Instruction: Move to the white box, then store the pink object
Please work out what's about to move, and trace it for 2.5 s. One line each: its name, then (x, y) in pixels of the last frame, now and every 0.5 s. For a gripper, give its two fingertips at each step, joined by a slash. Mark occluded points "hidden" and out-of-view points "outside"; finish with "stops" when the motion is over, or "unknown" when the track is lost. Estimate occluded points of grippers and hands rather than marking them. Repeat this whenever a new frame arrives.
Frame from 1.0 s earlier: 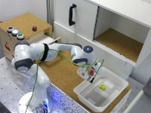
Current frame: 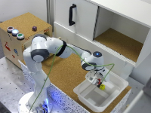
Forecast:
gripper: (102, 80)/(99, 78) (104, 81)/(98, 76) (103, 72)/(96, 67) (98, 68)/(91, 64) stops

